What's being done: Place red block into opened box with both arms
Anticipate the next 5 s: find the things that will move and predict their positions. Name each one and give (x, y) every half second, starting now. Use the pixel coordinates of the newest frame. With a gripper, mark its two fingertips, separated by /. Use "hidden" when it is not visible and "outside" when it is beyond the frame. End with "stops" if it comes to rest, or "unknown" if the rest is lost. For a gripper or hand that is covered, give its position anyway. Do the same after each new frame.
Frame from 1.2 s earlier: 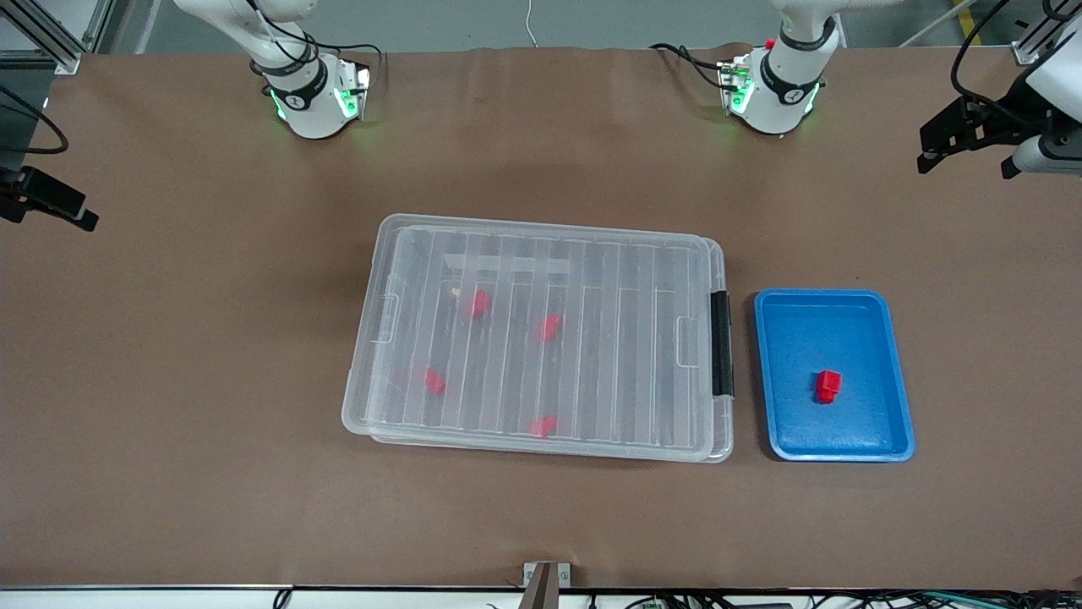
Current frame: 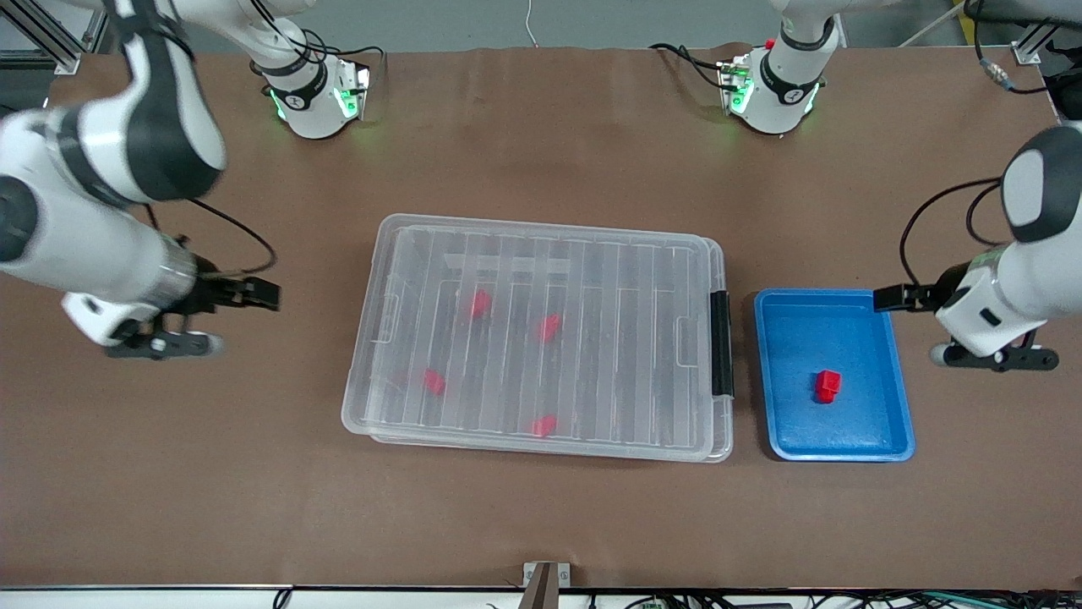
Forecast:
red block: (827, 387) (827, 387) (827, 387) (827, 387) (833, 391) (816, 385) (746, 354) hidden hidden hidden (642, 343)
clear plastic box lid: (534, 335) (534, 335) (530, 335) (509, 334) (468, 333) (443, 332) stops
robot's left gripper: (878, 306)/(938, 308) (842, 352)/(893, 354) (823, 373)/(869, 376) (811, 378)/(849, 381) (817, 385)/(834, 387) (824, 371)/(845, 373) (714, 340)/(735, 340) (644, 341)/(662, 340) (631, 337)/(648, 337) (624, 340)/(655, 341) (643, 332)/(694, 336)
robot's right gripper: (215, 306)/(273, 303) (293, 329)/(346, 325) (318, 332)/(369, 325) (299, 332)/(350, 324) (247, 325)/(300, 320) (217, 321)/(272, 316) (209, 327)/(266, 322) (79, 258)/(151, 261) (33, 215)/(100, 224) stops

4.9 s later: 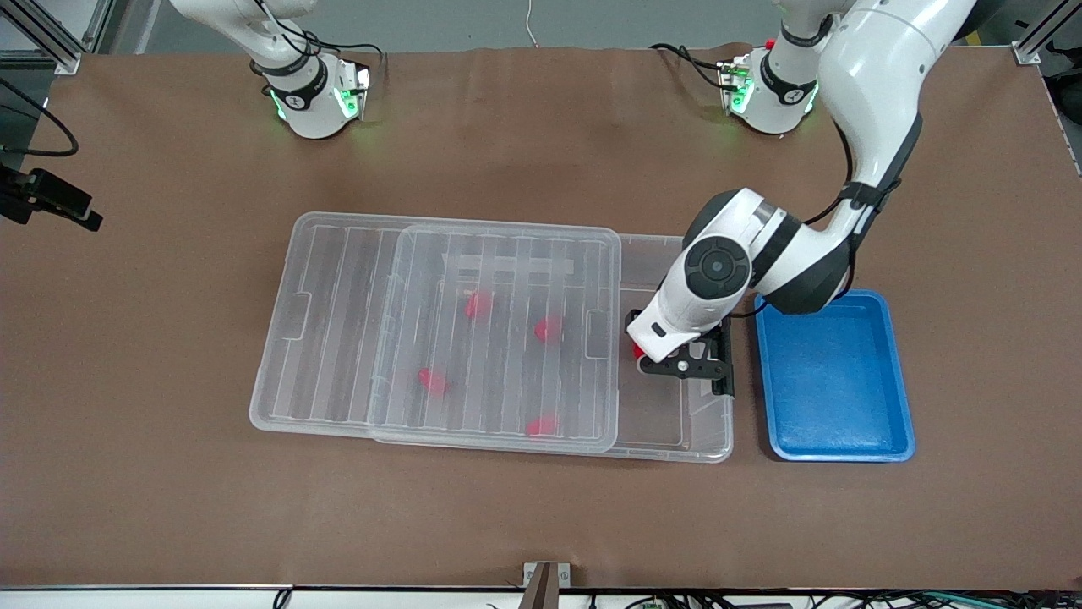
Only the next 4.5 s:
clear plastic box lid: (443, 332) (443, 332) (443, 332) (443, 332) (449, 332) (473, 334) (503, 335) (522, 336) (534, 337) (534, 337)
robot's left gripper: (641, 332)/(692, 336) (685, 324)/(745, 324) (857, 297)/(931, 295) (907, 242)/(987, 243) (904, 191)/(980, 191) (896, 185)/(971, 186) (894, 183)/(969, 187) (891, 182)/(964, 187) (903, 186)/(977, 188) (918, 185)/(994, 186)
robot's right gripper: (32, 219)/(98, 225) (16, 215)/(85, 221) (37, 218)/(97, 220) (188, 308)/(194, 307) (264, 319)/(265, 319) (299, 319)/(299, 319) (334, 320)/(334, 320) (355, 320)/(356, 319) (350, 323)/(361, 319) (182, 307)/(236, 304)

